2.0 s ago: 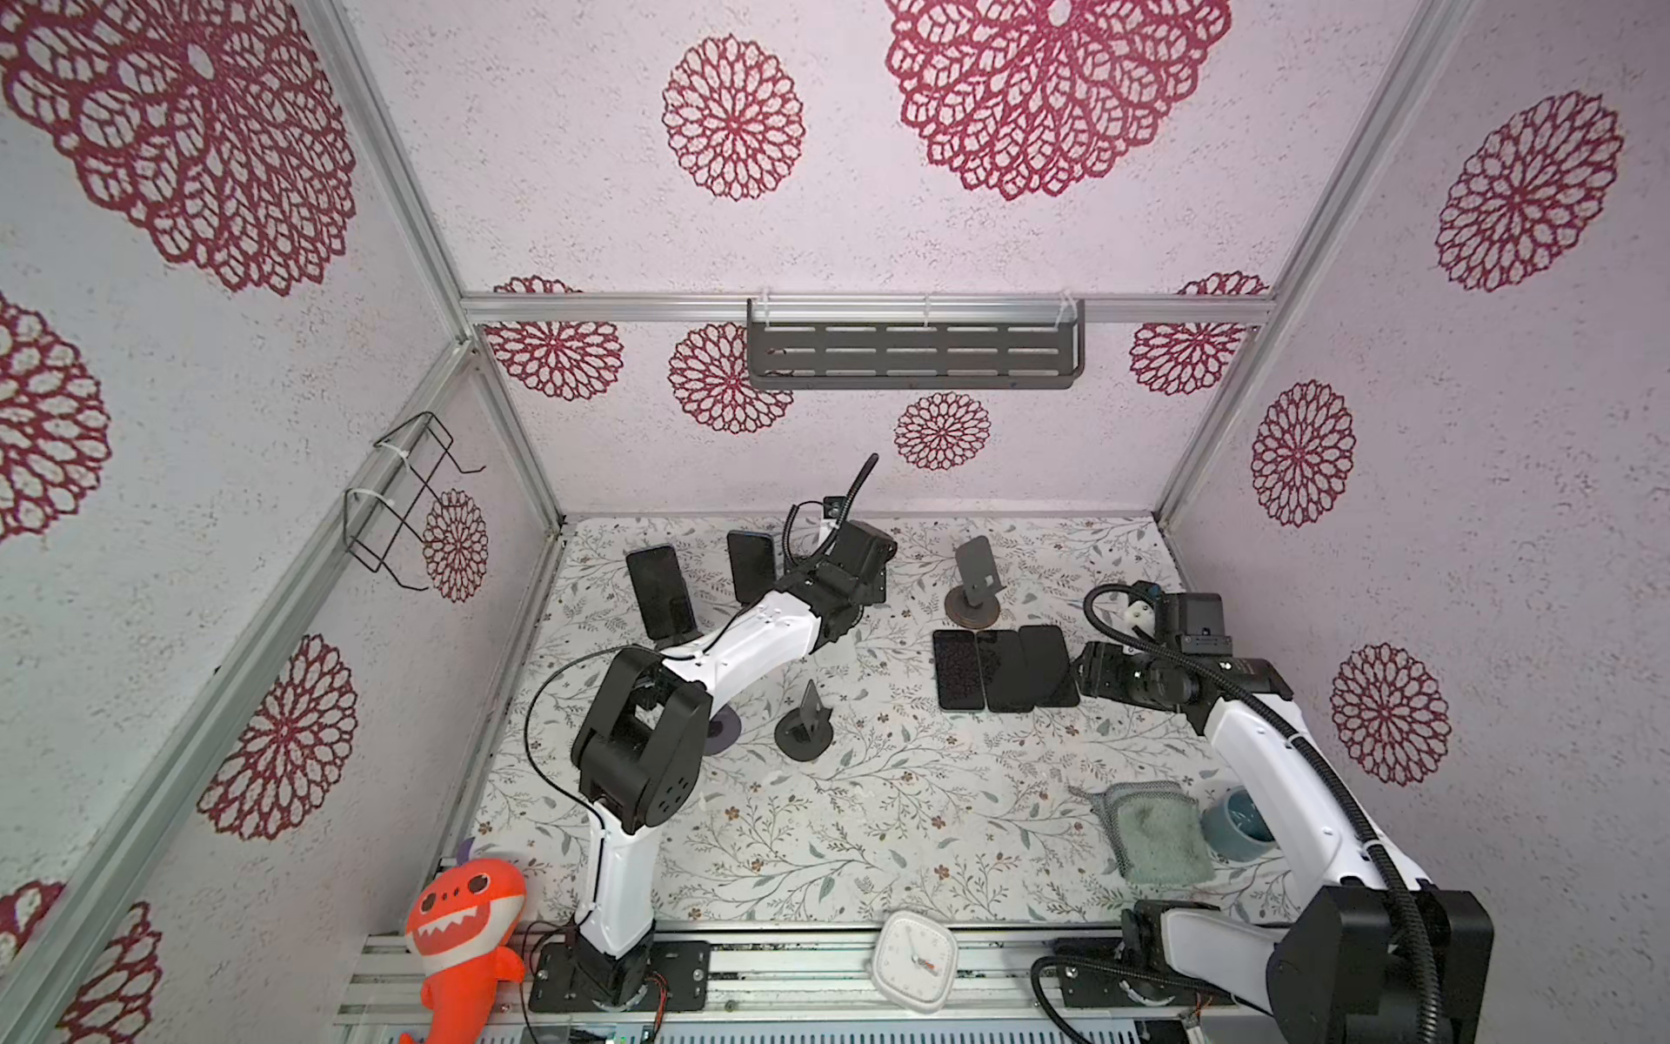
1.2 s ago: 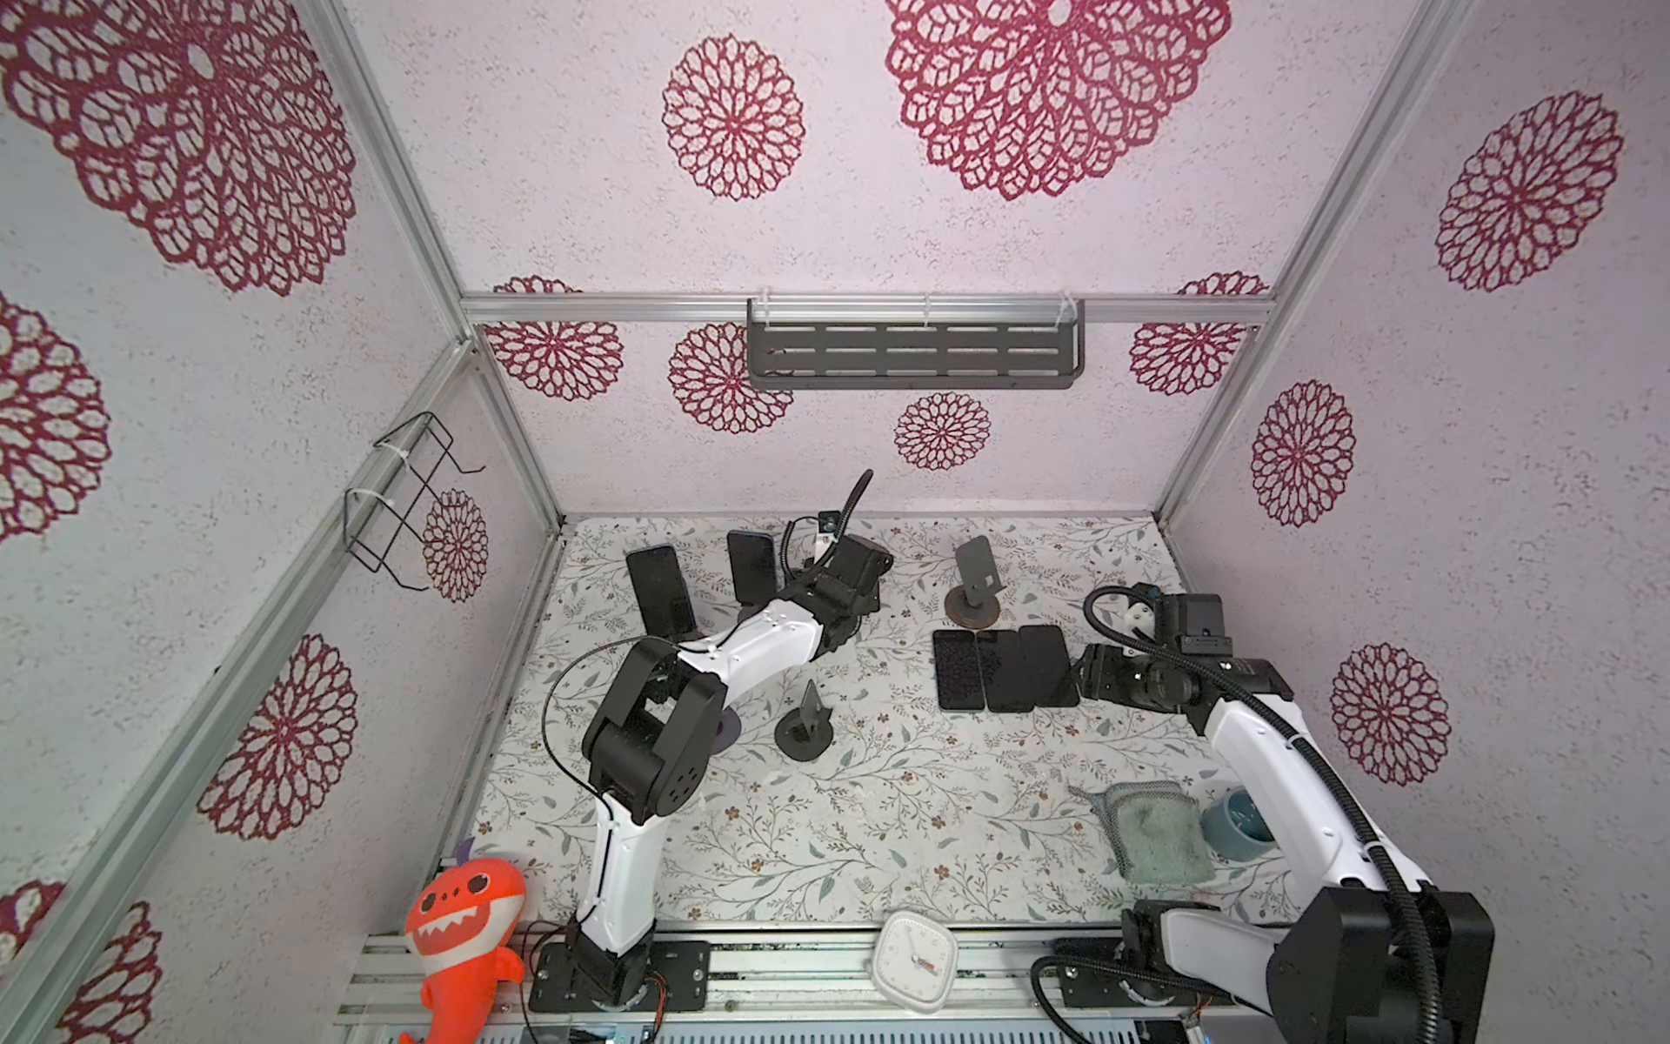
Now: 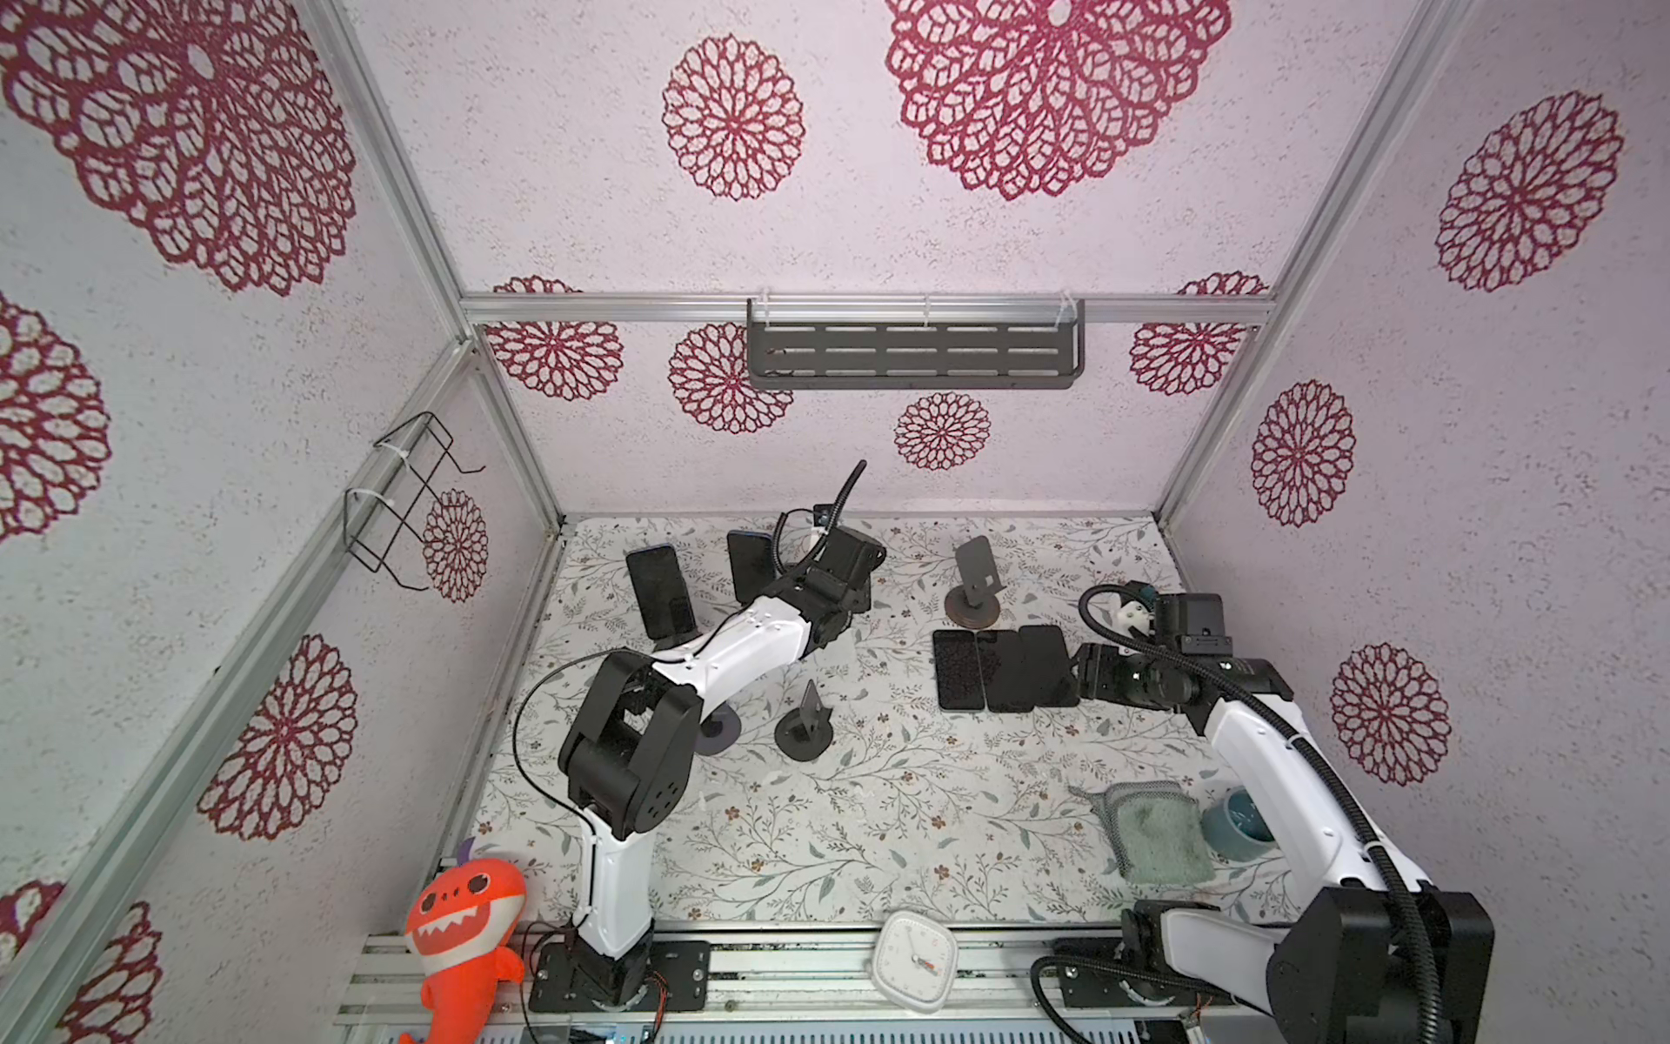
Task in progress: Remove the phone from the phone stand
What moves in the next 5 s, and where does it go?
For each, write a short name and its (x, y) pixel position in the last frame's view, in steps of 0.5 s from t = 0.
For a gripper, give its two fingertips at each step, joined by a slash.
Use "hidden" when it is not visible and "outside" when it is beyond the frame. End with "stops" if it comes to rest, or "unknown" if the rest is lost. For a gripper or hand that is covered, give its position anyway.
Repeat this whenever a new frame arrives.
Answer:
black smartphone: hidden (861, 608) (876, 634) (886, 648) (882, 647) (912, 639) (927, 622) (919, 612) (918, 615) (912, 624) (902, 628)
robot's left gripper: (802, 576)/(850, 573) (832, 586)/(881, 585) (856, 621)/(899, 615) (862, 622)/(903, 616) (860, 625)/(900, 618) (849, 606)/(889, 595) (875, 598)/(894, 595) (904, 604)/(914, 603) (907, 606)/(911, 605) (905, 615)/(908, 614) (893, 626)/(898, 625)
robot's right gripper: (1065, 670)/(1106, 678) (959, 661)/(989, 652) (907, 658)/(934, 648) (896, 648)/(913, 644) (893, 652)/(897, 650) (921, 651)/(925, 650) (948, 628)/(950, 628) (940, 618)/(941, 617) (937, 621)/(938, 621) (931, 627)/(941, 629) (935, 632)/(956, 632)

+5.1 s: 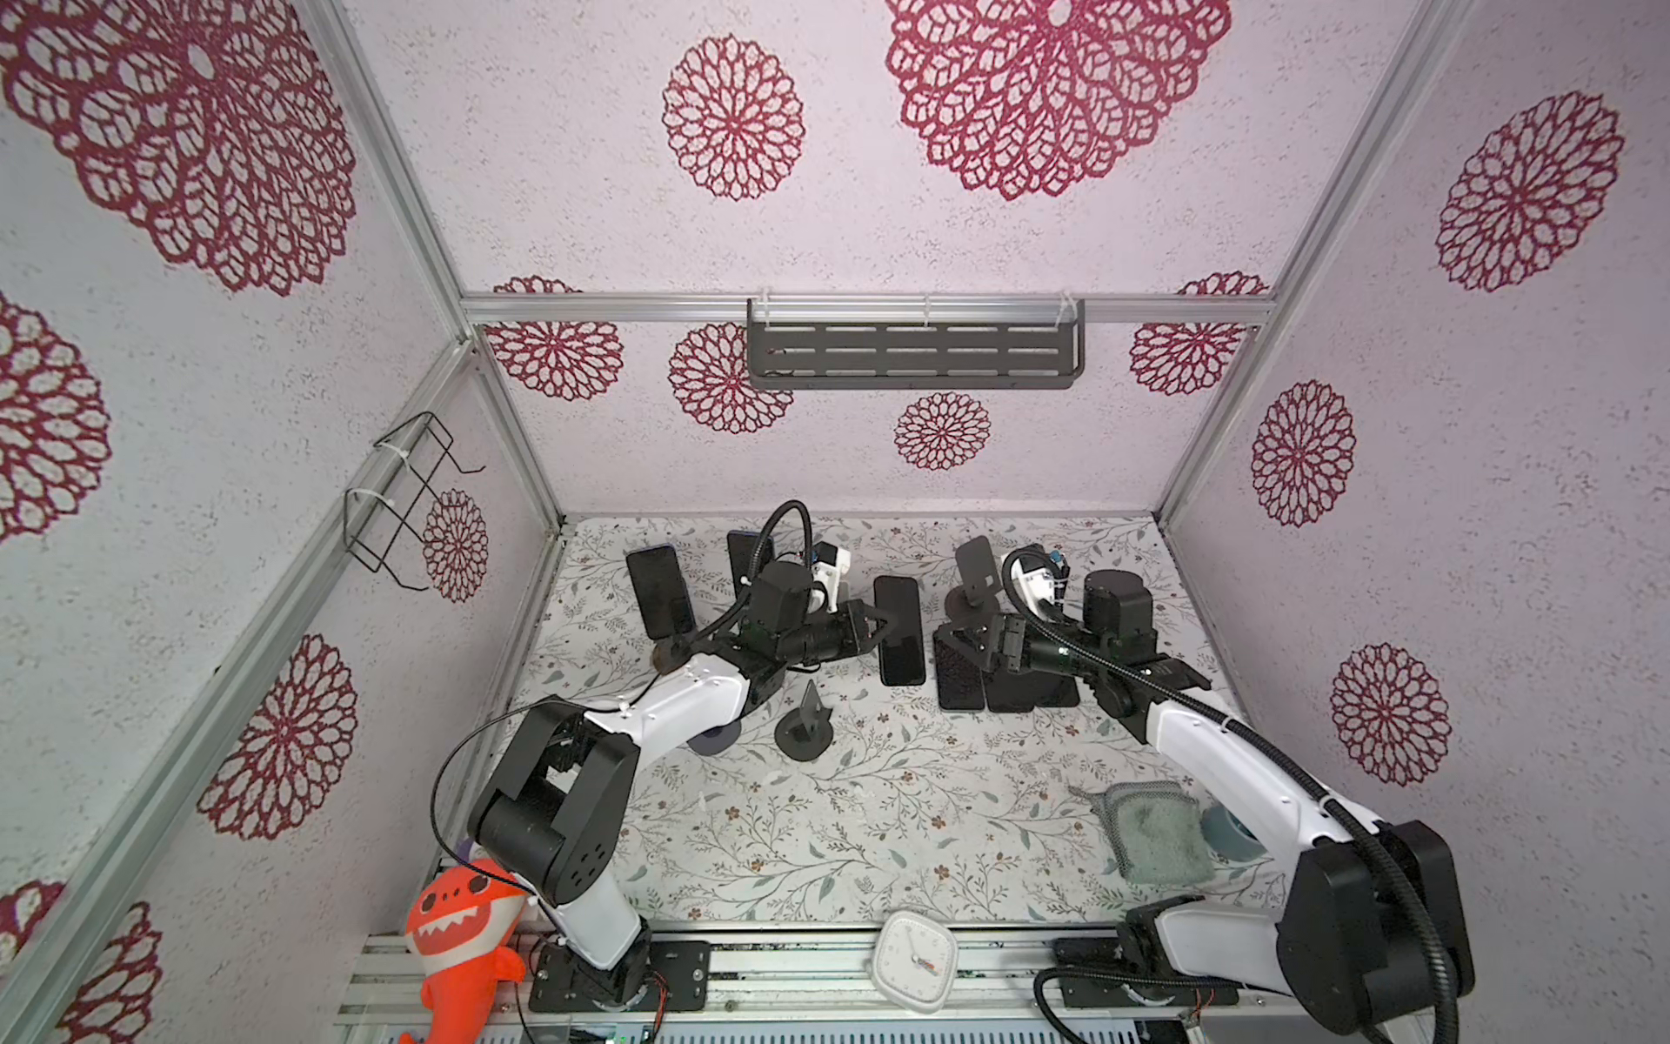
black smartphone: (900, 629) (909, 646) (913, 658) stops
robot's left gripper: (892, 623)/(896, 621) (904, 637)/(910, 636) (909, 649)/(915, 648) (911, 654)/(917, 652) (913, 654)/(918, 652) (909, 654)/(915, 652) (906, 656)/(913, 652) (901, 662)/(913, 656) (892, 661)/(928, 645) (885, 658)/(932, 641) (878, 661)/(929, 649)
robot's right gripper: (940, 630)/(965, 629) (1011, 646)/(1047, 655) (1030, 656)/(1063, 677) stops

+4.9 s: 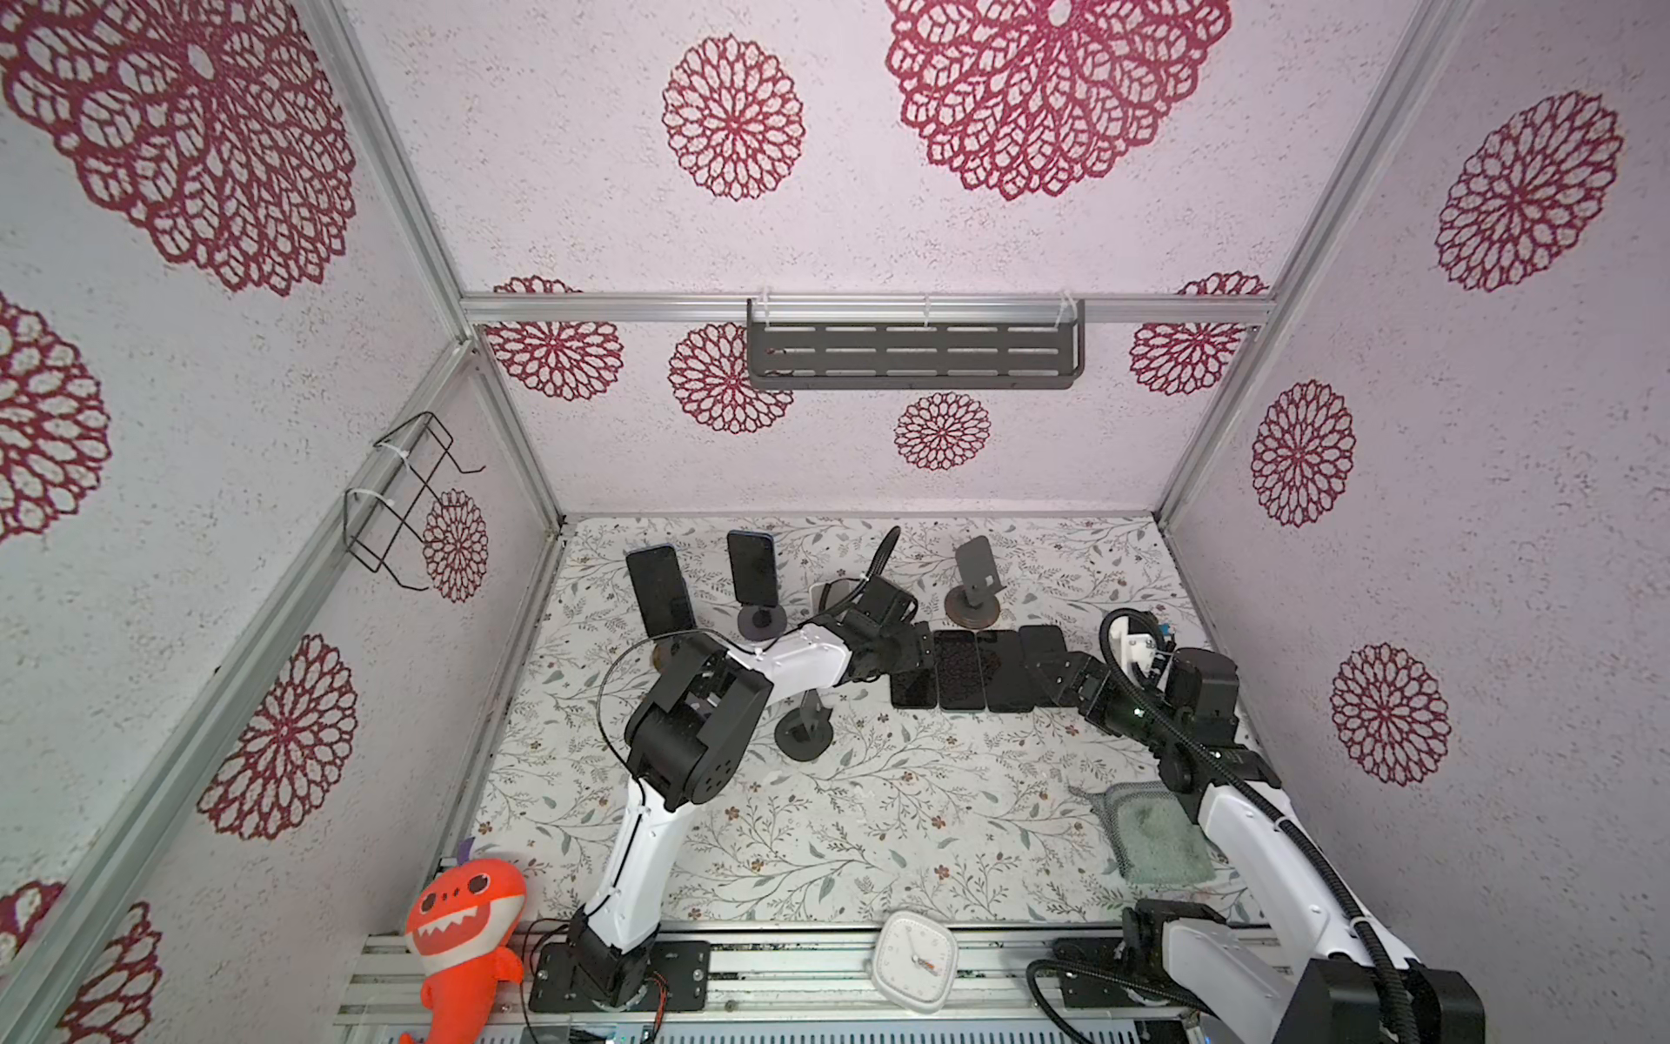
dark blue-edged smartphone: (751, 569) (751, 569) (751, 569) (751, 569) (751, 569) (751, 569) (751, 569) (751, 569) (750, 564) (772, 569) (825, 602)
robot's left gripper: (878, 661)/(929, 649) (872, 667)/(925, 658) (870, 631)/(931, 633) (772, 542)/(841, 539) (726, 539)/(792, 543) (711, 538)/(772, 538) (721, 547)/(775, 549) (721, 546)/(767, 548) (723, 548)/(770, 550) (727, 533)/(777, 533) (806, 595)/(853, 592)
robot's right gripper: (1029, 660)/(1060, 682) (1030, 660)/(1062, 682) (1031, 664)/(1065, 689) (1031, 665)/(1066, 689) (1030, 666)/(1065, 691) (1030, 667)/(1065, 691) (1030, 667)/(1066, 692) (1029, 669)/(1064, 694) (1028, 669)/(1063, 695) (1023, 670)/(1060, 694) (899, 675)/(933, 662)

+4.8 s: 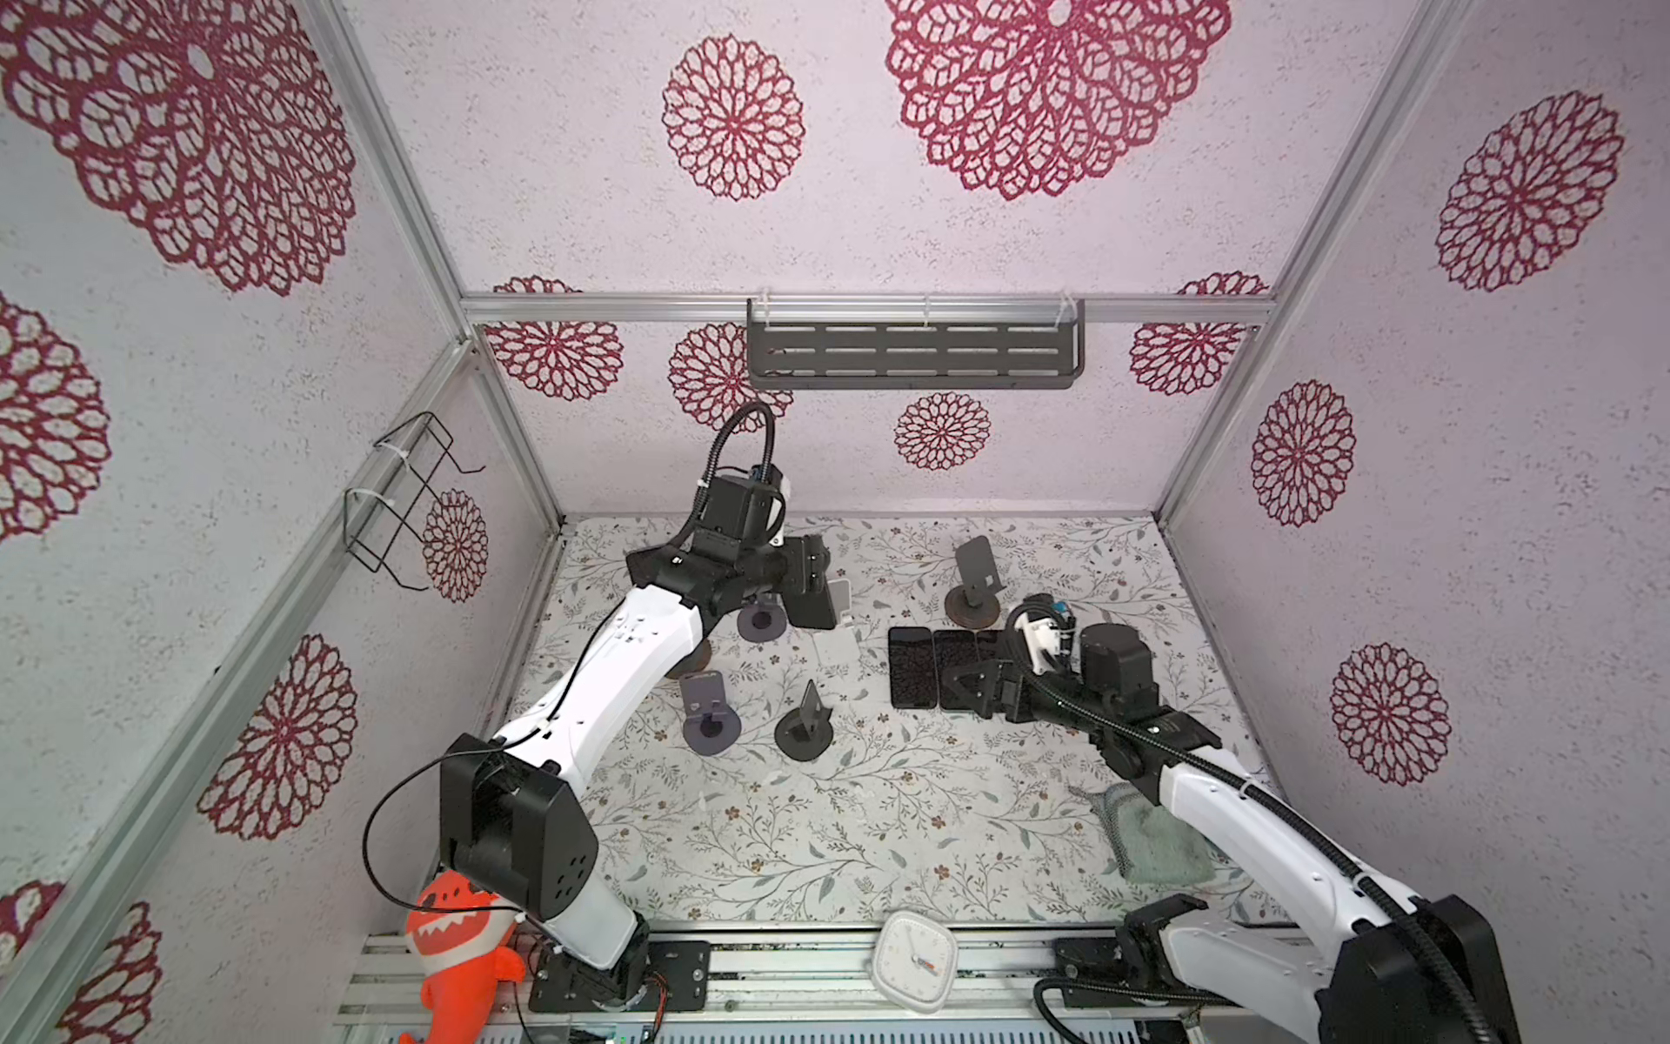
dark blue-edged smartphone: (806, 585) (853, 629) (855, 640) (862, 648) (929, 634) (963, 623) (954, 620) (957, 628) (962, 670) (956, 724) (957, 752)
robot's left gripper: (776, 558)/(825, 557) (828, 604)/(872, 600) (837, 616)/(880, 611) (839, 621)/(885, 614) (858, 626)/(897, 619) (918, 619)/(938, 612) (943, 612)/(952, 608) (947, 611)/(950, 610) (960, 662)/(964, 660) (946, 727)/(951, 724) (953, 751)/(957, 748)
robot's right gripper: (945, 675)/(981, 675) (873, 668)/(903, 654) (874, 660)/(884, 657) (873, 665)/(877, 664) (952, 651)/(955, 651) (982, 647)/(984, 648) (974, 637)/(975, 638) (971, 639)/(972, 640) (977, 647)/(996, 660) (1027, 699)/(1067, 715) (1028, 719)/(1068, 736)

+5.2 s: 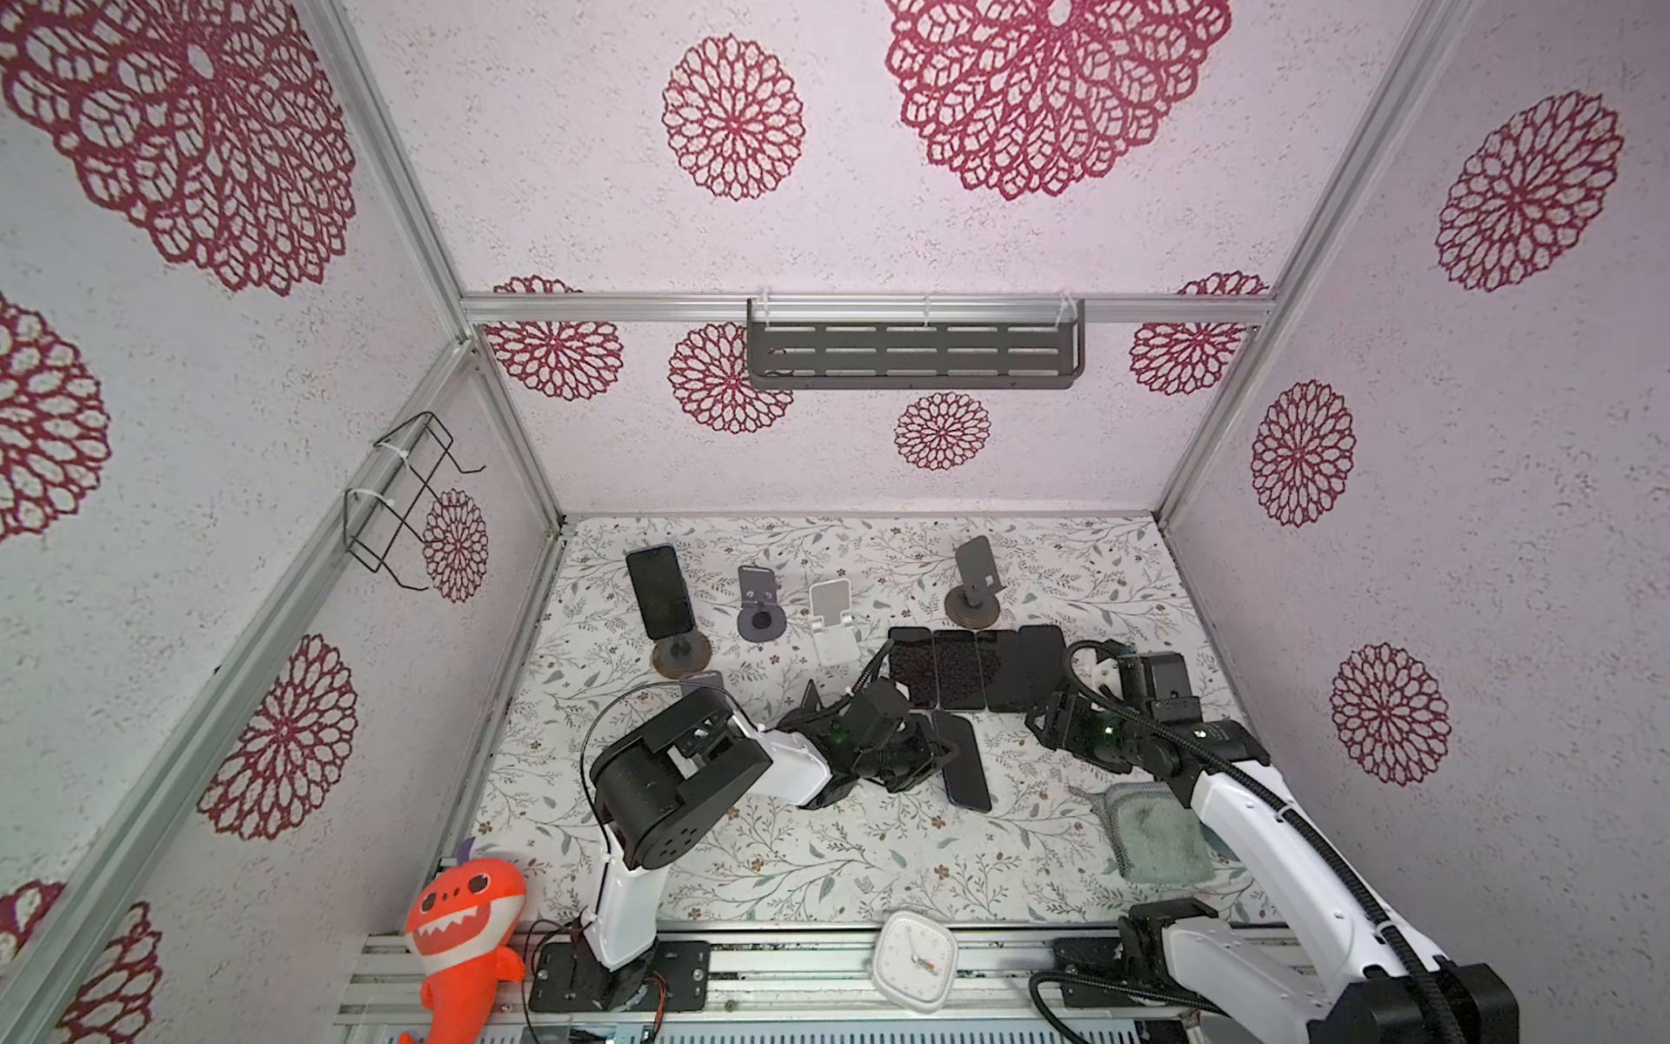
robot's left gripper: (954, 757)/(958, 753) (961, 764)/(970, 754) (959, 767)/(986, 738) (949, 762)/(983, 732) (946, 760)/(982, 730) (938, 759)/(982, 727) (921, 757)/(970, 728) (911, 703)/(968, 683) (735, 593)/(805, 578) (611, 593)/(683, 575) (613, 594)/(678, 577)
robot's right gripper: (1027, 721)/(1067, 738) (1022, 737)/(1064, 756) (1007, 746)/(1050, 764) (1010, 753)/(1054, 772) (1013, 753)/(1057, 772) (1013, 753)/(1057, 772) (1012, 753)/(1056, 772) (1013, 731)/(1056, 748) (1012, 709)/(1055, 724) stops

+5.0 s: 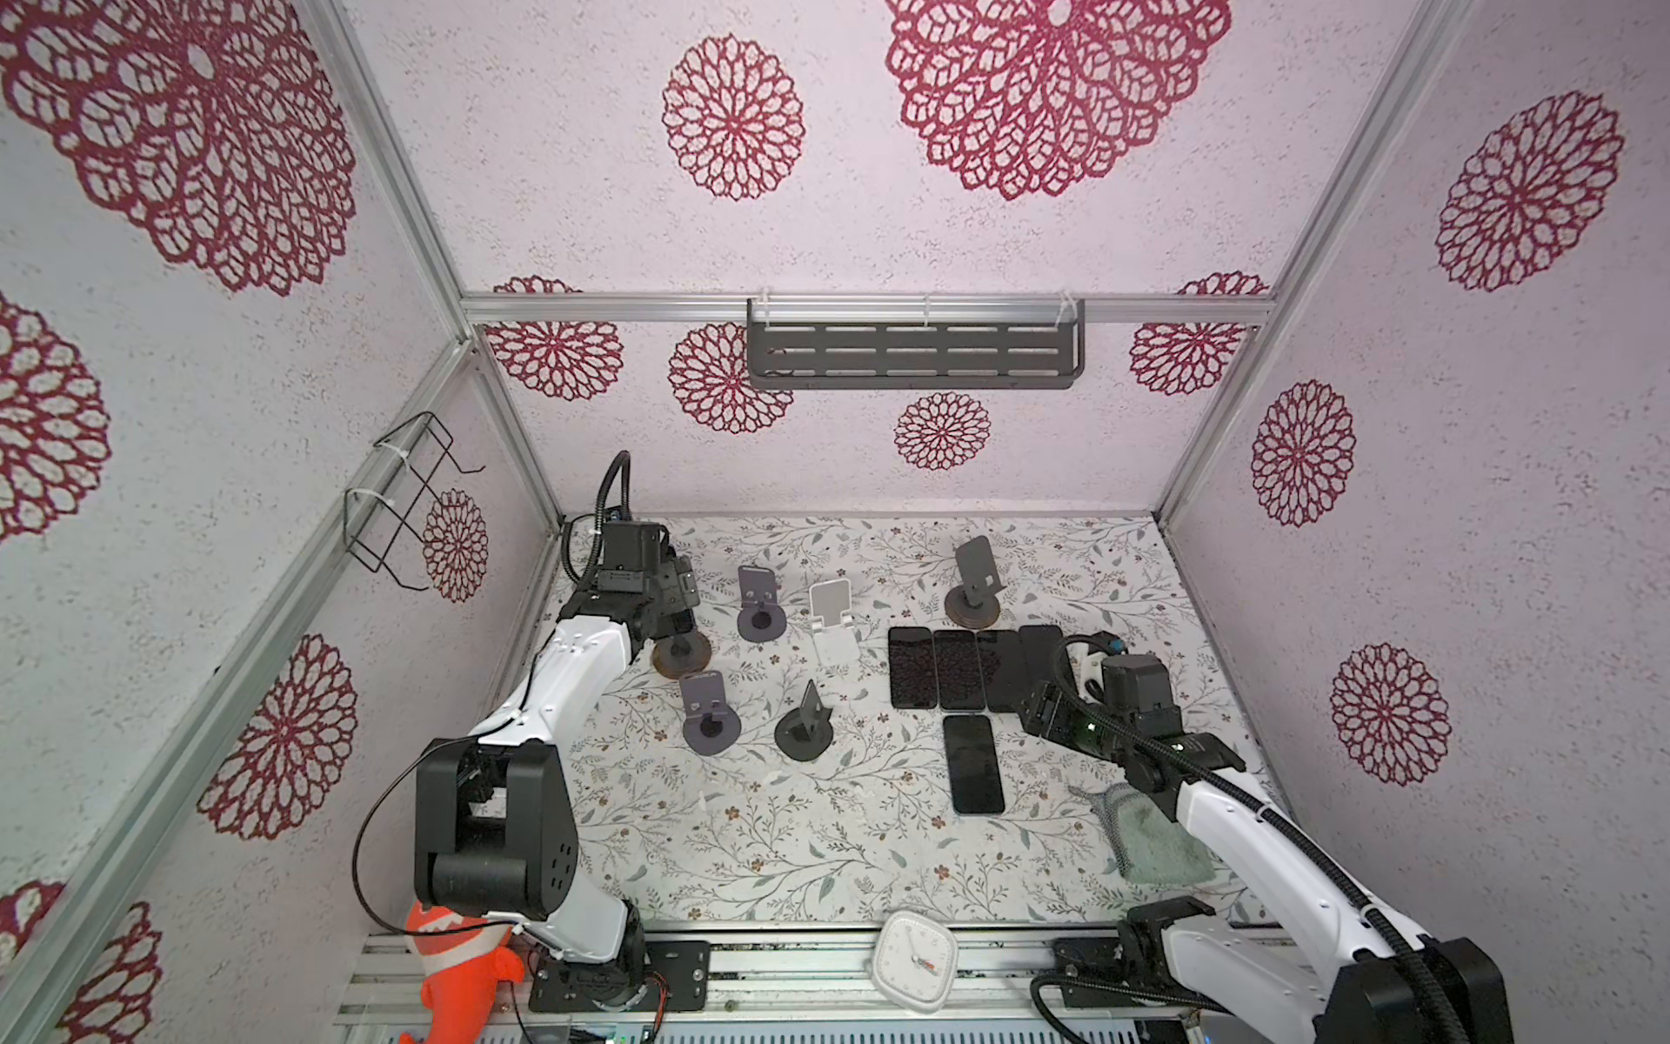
black smartphone: (660, 592) (660, 592) (663, 585) (669, 567) (790, 607) (841, 630) (864, 619) (903, 606) (893, 603) (896, 639) (898, 663)
robot's left gripper: (614, 593)/(679, 577) (618, 581)/(679, 567) (629, 582)/(677, 571) (624, 553)/(676, 541) (779, 604)/(822, 593) (821, 613)/(861, 603) (830, 620)/(875, 608) (867, 603)/(885, 590) (885, 596)/(890, 590) (887, 612)/(889, 611) (904, 704)/(908, 702)
robot's right gripper: (1014, 701)/(1057, 717) (1014, 702)/(1057, 718) (1014, 702)/(1057, 718) (999, 700)/(1041, 714) (871, 662)/(903, 652) (858, 665)/(872, 661) (887, 652)/(891, 652) (915, 646)/(918, 647) (903, 636)/(905, 637) (907, 634)/(921, 643) (999, 657)/(1038, 668)

